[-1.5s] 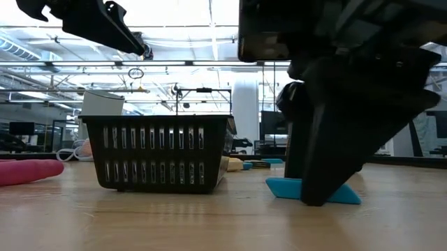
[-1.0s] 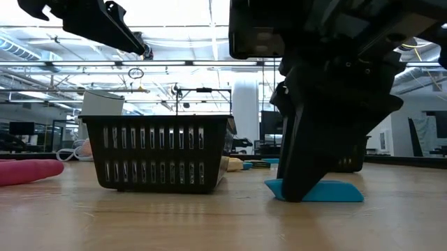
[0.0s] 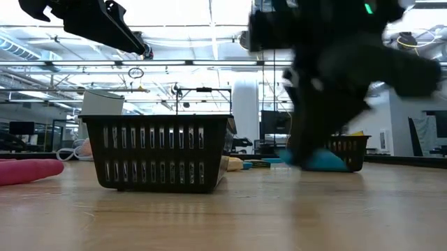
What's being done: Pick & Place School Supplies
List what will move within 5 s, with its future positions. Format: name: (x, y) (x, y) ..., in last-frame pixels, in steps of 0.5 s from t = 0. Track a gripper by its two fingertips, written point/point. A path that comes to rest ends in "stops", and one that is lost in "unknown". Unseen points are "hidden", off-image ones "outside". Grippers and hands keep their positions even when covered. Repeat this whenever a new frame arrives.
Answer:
blue eraser: (313, 160) (266, 160) (219, 160) (172, 160) (168, 173) stops
robot's left gripper: (146, 50)/(139, 49) (147, 53)/(140, 52) (147, 55)/(141, 57) (151, 60)/(147, 62) (151, 60)/(147, 63) (159, 53)/(157, 55) (173, 76)/(174, 77) (177, 88)/(178, 88) stops
robot's right gripper: (296, 165)/(293, 161) (245, 94)/(244, 92) (187, 99)/(187, 100) (171, 112)/(168, 115) (182, 109)/(176, 107) (214, 79)/(211, 79) (239, 114)/(235, 113) (259, 105)/(257, 102) (268, 124)/(266, 123) (272, 143)/(270, 143) (275, 149)/(273, 148)

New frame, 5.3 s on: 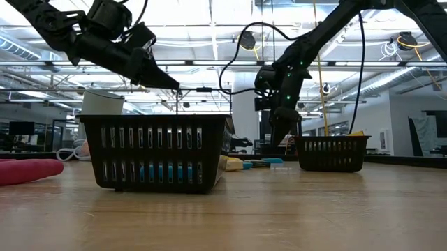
blue eraser: (272, 161) (272, 161) (272, 161) (272, 155) (258, 126) (223, 94) (204, 91) (184, 144) (177, 160) (172, 171) (172, 171)
robot's right gripper: (274, 148)/(272, 147) (274, 164)/(272, 164) (275, 166)/(274, 166) (272, 156)/(271, 155) (256, 127)/(255, 127) (231, 94)/(228, 95) (196, 84)/(192, 87) (186, 82)/(177, 92) (208, 112)/(200, 114) (235, 124)/(230, 126) (239, 132)/(232, 134)

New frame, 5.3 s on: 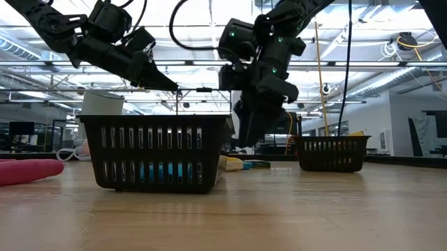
blue eraser: (242, 165) (242, 165) hidden hidden (234, 158) (232, 157) (232, 157) (232, 157) (232, 157) (233, 157) (230, 136)
robot's right gripper: (246, 146)/(239, 147) (244, 159)/(238, 158) (245, 177)/(240, 174) (244, 177)/(243, 177) (236, 145)/(236, 145) (237, 133)/(237, 133) (233, 135)/(233, 135) (234, 153)/(234, 152) (233, 164)/(233, 162) (232, 162)/(231, 161) (231, 147)/(231, 147)

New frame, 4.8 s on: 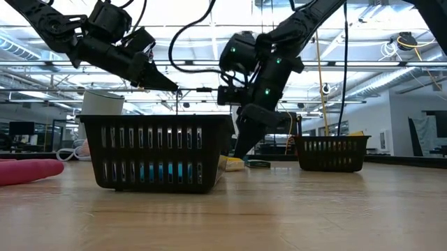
blue eraser: (168, 173) (168, 173) (151, 174) (135, 175) stops
blue eraser: (172, 171) (172, 171) (159, 171) (146, 172) stops
blue eraser: (235, 157) (222, 105) (195, 121) (168, 138) (151, 155) (140, 169) stops
black slotted plastic basket: (155, 153) (155, 153) (142, 153) (128, 152) stops
robot's right gripper: (233, 160)/(233, 159) (225, 107)/(224, 107) (211, 116)/(210, 117) (198, 111)/(196, 113) (183, 93)/(183, 94) (219, 121)/(221, 119) (219, 138)/(224, 139) (221, 153)/(226, 153) (221, 166)/(226, 165) (220, 165)/(220, 164) (225, 146)/(225, 146)

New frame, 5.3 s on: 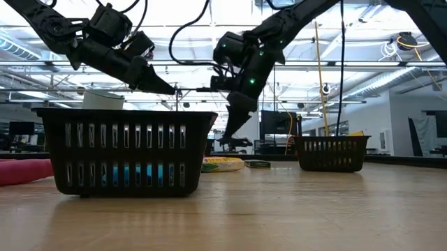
robot's left gripper: (175, 92)/(176, 91) (176, 92)/(176, 91) (175, 93)/(175, 92) (175, 93)/(175, 92) (175, 93)/(175, 92) (175, 93)/(175, 92) (174, 93)/(175, 93) (176, 90)/(177, 89) (176, 84)/(176, 83) (176, 84)/(176, 83) (169, 74)/(170, 72)
robot's right gripper: (225, 139)/(225, 139) (223, 156)/(223, 151) (216, 163)/(216, 158) (219, 167)/(218, 164) (220, 163)/(220, 162) (225, 152)/(225, 152) (216, 151)/(214, 149) (211, 147)/(210, 146) (218, 165)/(215, 162) (215, 170)/(214, 168) (228, 161)/(227, 160)

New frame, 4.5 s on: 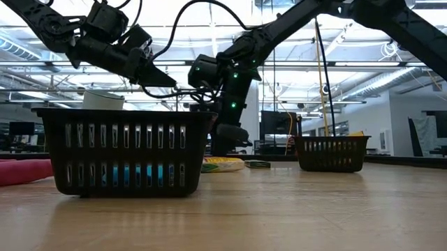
blue eraser: hidden hidden (216, 104) (189, 82) (163, 126) (151, 171) stops
robot's left gripper: (176, 84)/(176, 83) (169, 74)/(170, 72) (161, 79)/(161, 77) (161, 79)/(161, 77) (161, 79)/(161, 77) (161, 79)/(161, 77) (161, 79)/(161, 77) (162, 77)/(161, 74) stops
robot's right gripper: (215, 170)/(214, 168) (228, 161)/(227, 160) (219, 110)/(219, 109) (187, 72)/(186, 72) (168, 126)/(167, 126) (170, 129)/(167, 128) (212, 111)/(214, 109) (241, 138)/(249, 137) (245, 143)/(256, 146) (255, 156)/(267, 158) (246, 163)/(259, 167)

